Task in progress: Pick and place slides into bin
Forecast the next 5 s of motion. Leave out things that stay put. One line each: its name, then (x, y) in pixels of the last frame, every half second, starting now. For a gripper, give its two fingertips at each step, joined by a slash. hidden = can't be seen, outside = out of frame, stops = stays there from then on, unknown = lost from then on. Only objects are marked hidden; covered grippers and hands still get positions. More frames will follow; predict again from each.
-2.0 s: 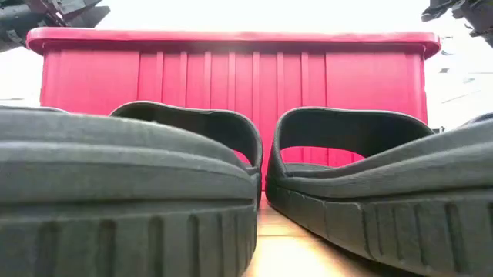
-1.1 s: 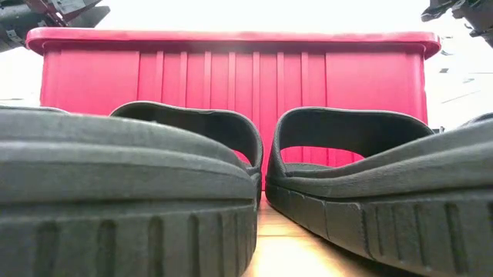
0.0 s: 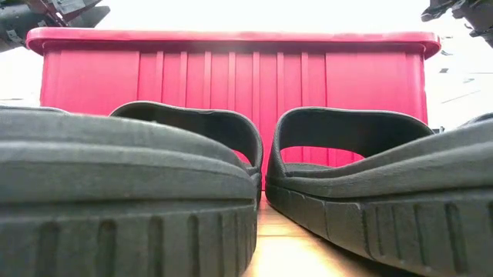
left gripper: (109, 8)/(103, 0) (109, 8)/(103, 0) (109, 8)/(103, 0) (109, 8)/(103, 0) (109, 8)/(103, 0) (109, 8)/(103, 0) (108, 6)/(91, 0) (103, 0)/(79, 0) (96, 0)/(74, 0) outside outside
right gripper: (423, 20)/(422, 14) (423, 20)/(422, 14) (423, 20)/(422, 14) (423, 20)/(423, 14) (425, 19)/(424, 13) (426, 18)/(425, 12) (421, 22)/(420, 17) (418, 28)/(415, 23) (418, 27)/(416, 22) outside outside

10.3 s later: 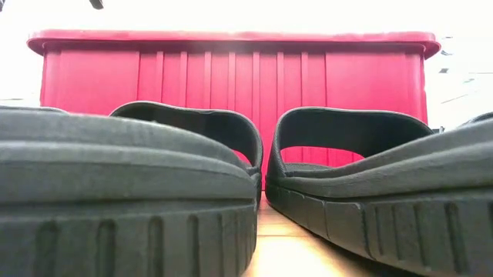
black slide sandal: hidden hidden hidden (476, 57) hidden hidden hidden (314, 17) hidden hidden hidden
left gripper: outside outside outside outside outside outside outside outside (117, 0)/(111, 0) (125, 4)/(119, 0) (127, 5)/(121, 0)
right gripper: outside outside outside outside outside outside outside (312, 6)/(324, 6) (308, 46)/(319, 46) (303, 78)/(314, 78) (300, 101)/(311, 101)

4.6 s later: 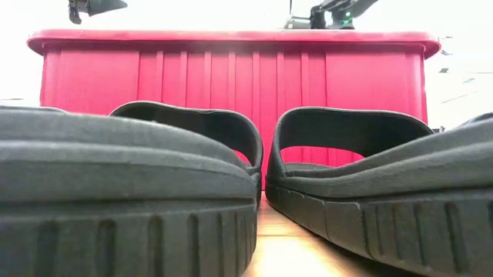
right gripper: (302, 83)/(313, 83) (299, 105)/(310, 105) (297, 120)/(310, 120) (291, 122)/(319, 122) (290, 120)/(322, 120) (299, 97)/(330, 97) (324, 51)/(351, 54) (322, 37)/(345, 42) (320, 28)/(333, 29) outside outside

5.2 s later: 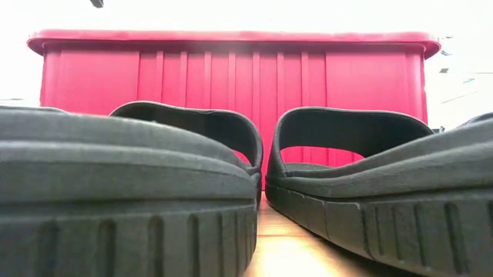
black slide sandal: (482, 151) (482, 151) (482, 151) (482, 151) (482, 151) (482, 151) (481, 150) (479, 148) (475, 135) (455, 85) (402, 11)
right gripper: outside outside outside outside outside (453, 138)/(491, 138) (441, 143)/(491, 142) (442, 142)/(485, 140) (460, 122)/(476, 121) (478, 77)/(490, 75) outside

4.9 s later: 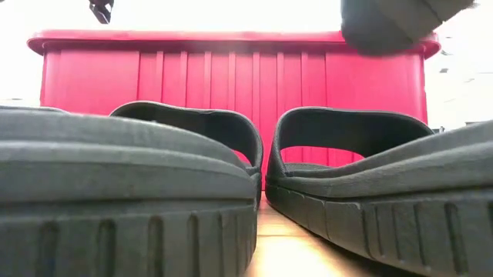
black slide sandal: (402, 11) hidden (307, 6) (317, 28) hidden hidden hidden hidden hidden hidden hidden
left gripper: outside outside outside (153, 7)/(146, 0) (153, 18)/(159, 9) (154, 26)/(159, 17) stops
right gripper: outside outside outside (316, 22)/(327, 22) (316, 57)/(327, 57) (331, 75)/(341, 75) (341, 85)/(351, 85) (345, 85)/(356, 85) (346, 82)/(357, 82) (347, 83)/(359, 83) (347, 83)/(361, 83)

